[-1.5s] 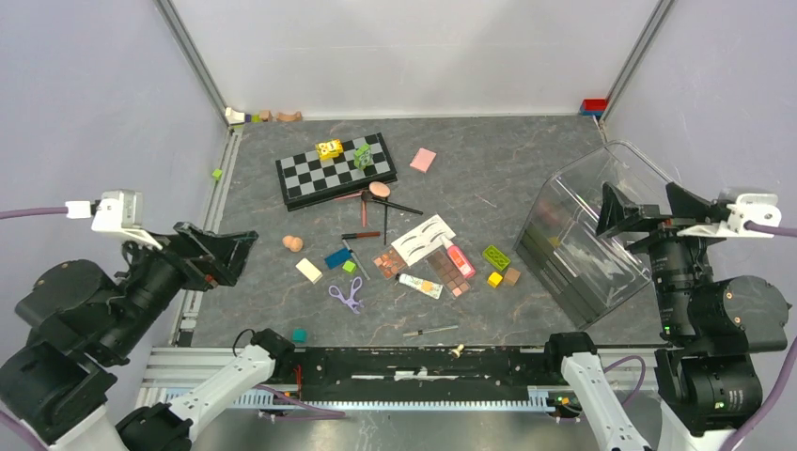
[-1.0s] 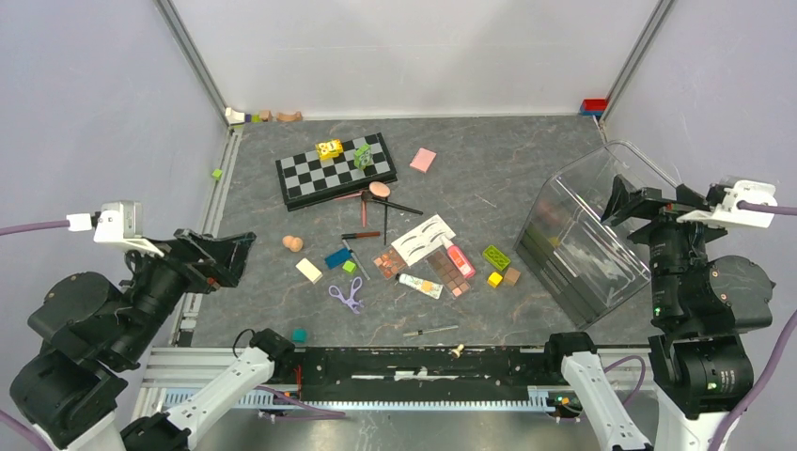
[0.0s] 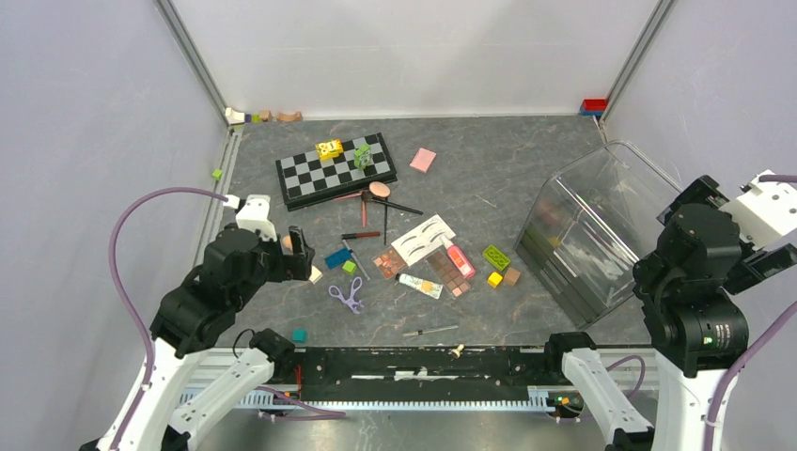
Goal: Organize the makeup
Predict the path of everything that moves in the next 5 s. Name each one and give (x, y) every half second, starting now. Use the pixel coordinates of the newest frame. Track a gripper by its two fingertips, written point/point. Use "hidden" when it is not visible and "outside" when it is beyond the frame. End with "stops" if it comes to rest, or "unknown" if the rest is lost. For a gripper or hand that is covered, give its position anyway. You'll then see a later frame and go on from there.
clear acrylic makeup organizer with drawers: (596, 234) (596, 234) (596, 234) (596, 234) (596, 234) (596, 234) (602, 225) (582, 184) (498, 147) (493, 134) (493, 133)
robot's right gripper: (706, 204)/(755, 245) (668, 203)/(715, 236) (667, 164)/(718, 192) (658, 130)/(714, 151) (693, 165)/(739, 195) (689, 208)/(727, 248) (651, 205)/(684, 239) (615, 166)/(647, 188) (529, 118)/(561, 130) (549, 97)/(588, 109) (483, 130)/(524, 126)

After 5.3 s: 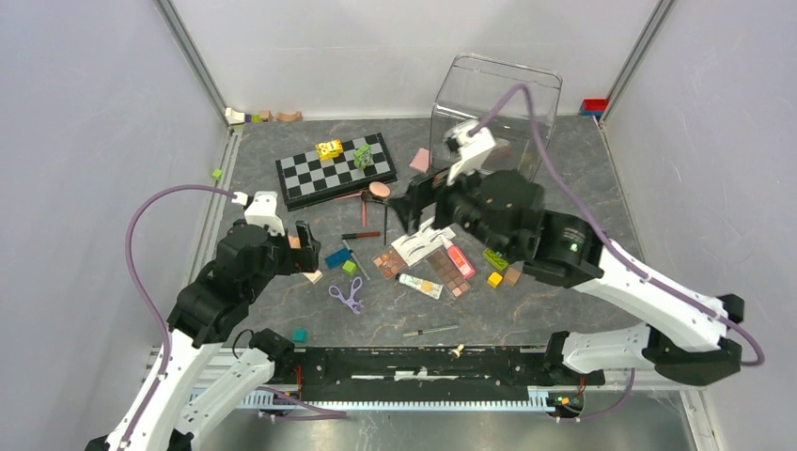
robot's right gripper: (390, 195)/(429, 176) (357, 199)/(391, 178) (362, 213)/(395, 189) (442, 238)/(473, 214) (464, 235)/(476, 213) (469, 229)/(477, 212) (471, 221)/(477, 206) (474, 214)/(480, 201) (474, 208)/(479, 196) (477, 202)/(483, 190) (477, 201)/(482, 190)

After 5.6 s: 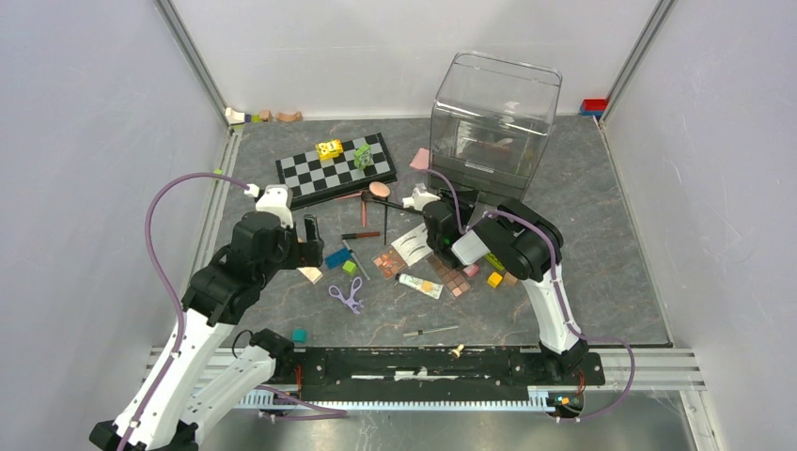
clear acrylic makeup organizer with drawers: (494, 130) (494, 127) (494, 131) (493, 136) (493, 140) stops
robot's right gripper: (475, 194)/(477, 188) (479, 186)/(479, 186) (478, 194)/(478, 194) (471, 207)/(471, 207) (469, 219)/(469, 219) (464, 227)/(468, 220) (461, 221)/(474, 209) (437, 230)/(459, 211) (429, 266)/(452, 248) (433, 295)/(451, 278) (440, 270)/(462, 253)

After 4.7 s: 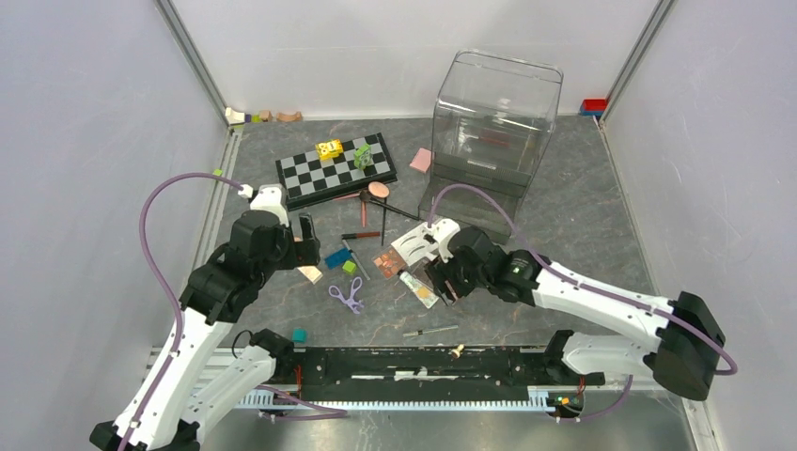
large black makeup brush: (390, 207) (390, 207) (390, 207) (390, 207) (390, 209) (390, 212) (389, 209) (408, 211) (434, 215) (458, 217) (461, 218)
robot's left gripper: (278, 245)/(317, 242) (273, 244)/(312, 240) (269, 245)/(309, 239) (265, 242)/(305, 237) stops
robot's right gripper: (436, 290)/(455, 273) (430, 263)/(450, 243) (383, 224)/(399, 204) (386, 220)/(402, 203) (379, 212)/(390, 202) (379, 210)/(381, 209) (378, 204)/(380, 203) (416, 206)/(417, 204) (461, 212)/(462, 210) (468, 201)/(469, 199) (462, 208)/(463, 205)

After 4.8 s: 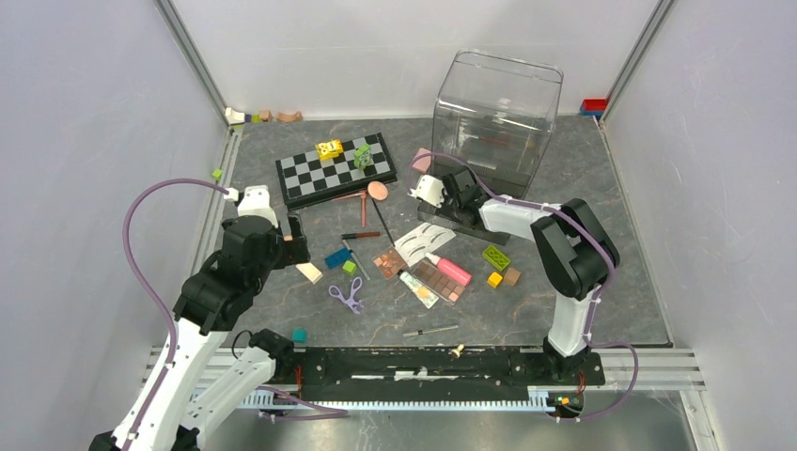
thin black makeup brush: (384, 222) (384, 222) (384, 222) (384, 222) (384, 222) (384, 222) (384, 223) (386, 222) hidden (463, 212) (463, 212)
robot's right gripper: (463, 208)/(464, 206) (459, 209)/(464, 199) (455, 200)/(461, 190) (405, 198)/(414, 188) (381, 218)/(391, 212) (381, 224)/(391, 218) (382, 221)/(386, 218) (383, 218)/(383, 218) (382, 201)/(382, 201) (444, 206)/(444, 206) (465, 206)/(465, 206)

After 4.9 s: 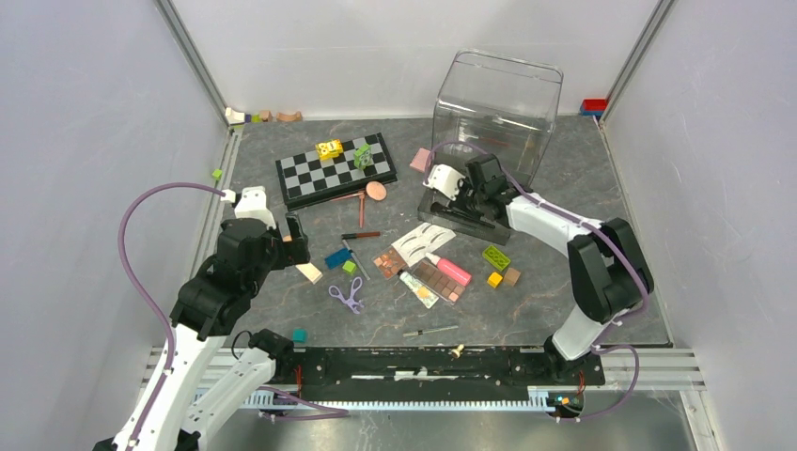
robot's right gripper: (466, 203)/(466, 203) (463, 209)/(463, 209) (462, 210)/(463, 210) (463, 200)/(465, 196) (434, 187)/(437, 181) (371, 207)/(378, 199) (365, 212)/(375, 210) (366, 214)/(376, 212) (361, 208)/(371, 205) (357, 209)/(367, 206) (366, 209)/(366, 209)

